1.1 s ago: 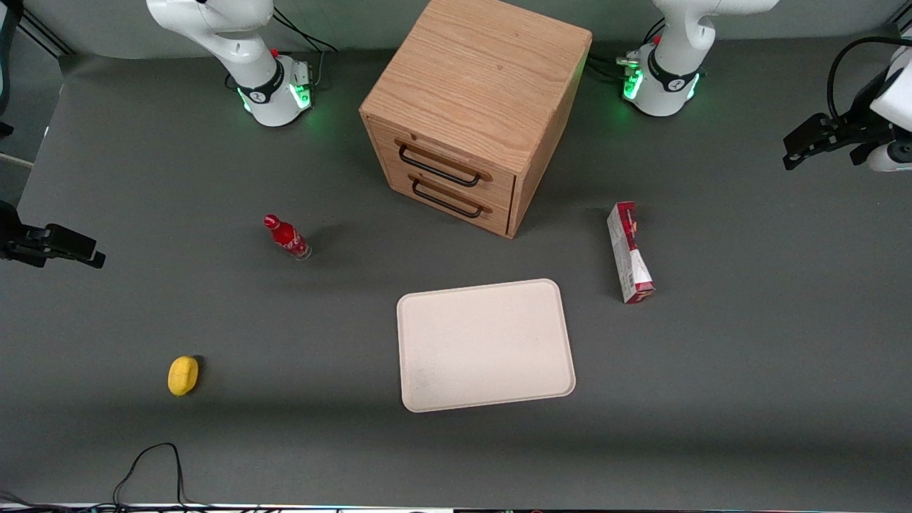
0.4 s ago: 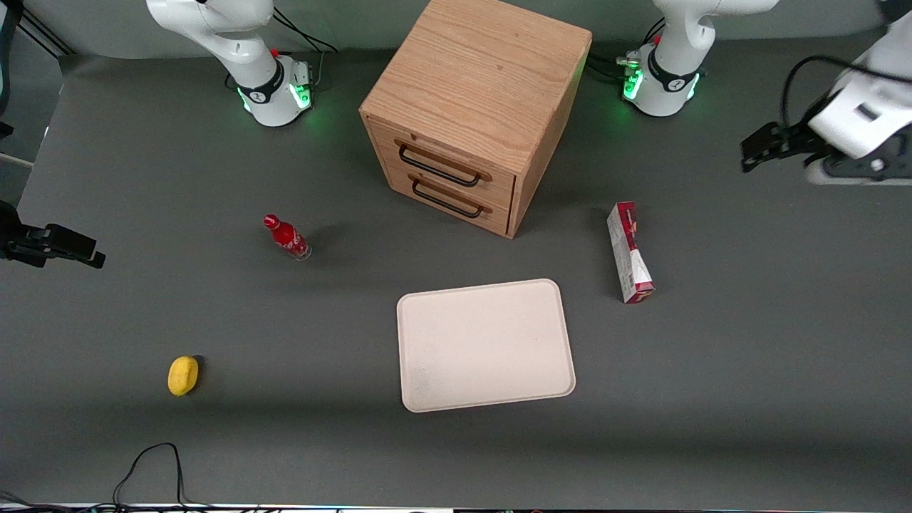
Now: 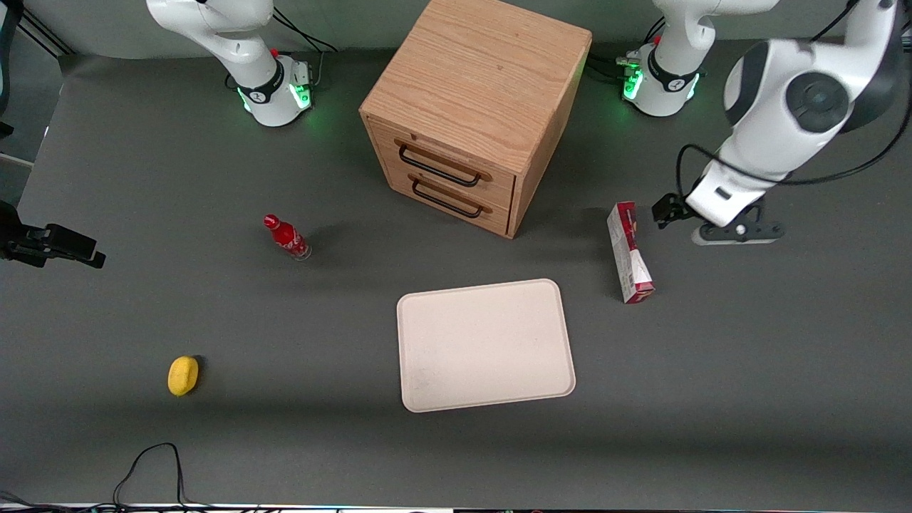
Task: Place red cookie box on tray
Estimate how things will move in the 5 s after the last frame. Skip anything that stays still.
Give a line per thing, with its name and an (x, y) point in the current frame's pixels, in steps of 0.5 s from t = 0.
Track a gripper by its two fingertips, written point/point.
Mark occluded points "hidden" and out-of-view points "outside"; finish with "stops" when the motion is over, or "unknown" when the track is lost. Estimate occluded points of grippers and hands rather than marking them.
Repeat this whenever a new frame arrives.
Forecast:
red cookie box: (630, 252) (630, 252) (630, 252) (640, 254) (695, 253) (676, 267) (620, 299) (582, 328) (553, 346) (548, 341) (547, 339)
gripper: (663, 225)/(710, 222) (623, 244)/(663, 241) (615, 247)/(640, 245) (635, 248)/(637, 247) (707, 247)/(709, 247) (686, 253)/(688, 253) (584, 307)/(586, 306) (564, 343)/(566, 343) (549, 340)/(550, 340) (547, 337)/(549, 337) (549, 347)/(584, 342)

